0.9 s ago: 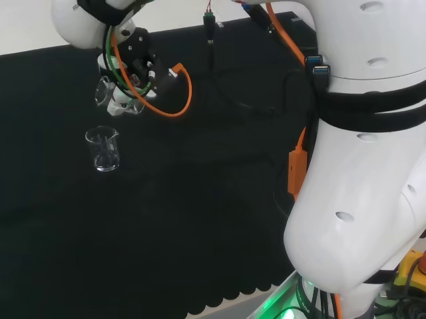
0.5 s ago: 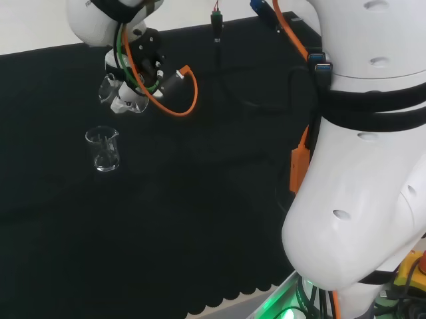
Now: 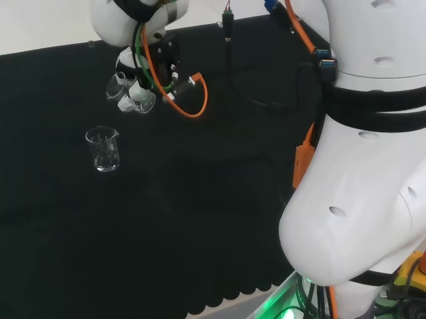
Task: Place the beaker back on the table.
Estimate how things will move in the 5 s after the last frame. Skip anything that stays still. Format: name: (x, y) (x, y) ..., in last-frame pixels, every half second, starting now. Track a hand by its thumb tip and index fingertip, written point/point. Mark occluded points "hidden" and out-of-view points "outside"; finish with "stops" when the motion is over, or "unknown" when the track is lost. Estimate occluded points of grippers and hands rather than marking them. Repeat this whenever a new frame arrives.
clear glass beaker: (131, 93) (136, 92) (141, 101) (144, 106) (144, 112) (146, 116) (148, 118) stops
five-fingered robot hand: (122, 107)/(120, 80) (126, 104)/(128, 78) (132, 111)/(134, 87) (136, 116)/(139, 92) (136, 120)/(140, 98) (138, 123)/(143, 102) (140, 124)/(145, 104) (142, 125)/(147, 106) (141, 127)/(147, 108) (144, 132)/(147, 109) (149, 129)/(148, 105)

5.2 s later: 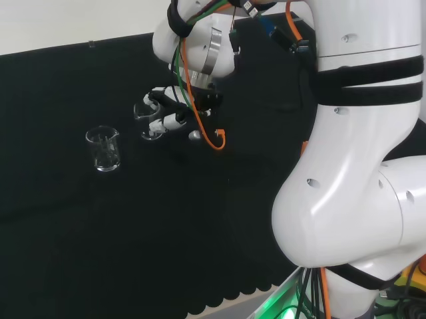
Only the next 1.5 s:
five-fingered robot hand: (151, 128)/(149, 103) (152, 121)/(149, 96) (155, 115)/(152, 88) (162, 112)/(160, 83)

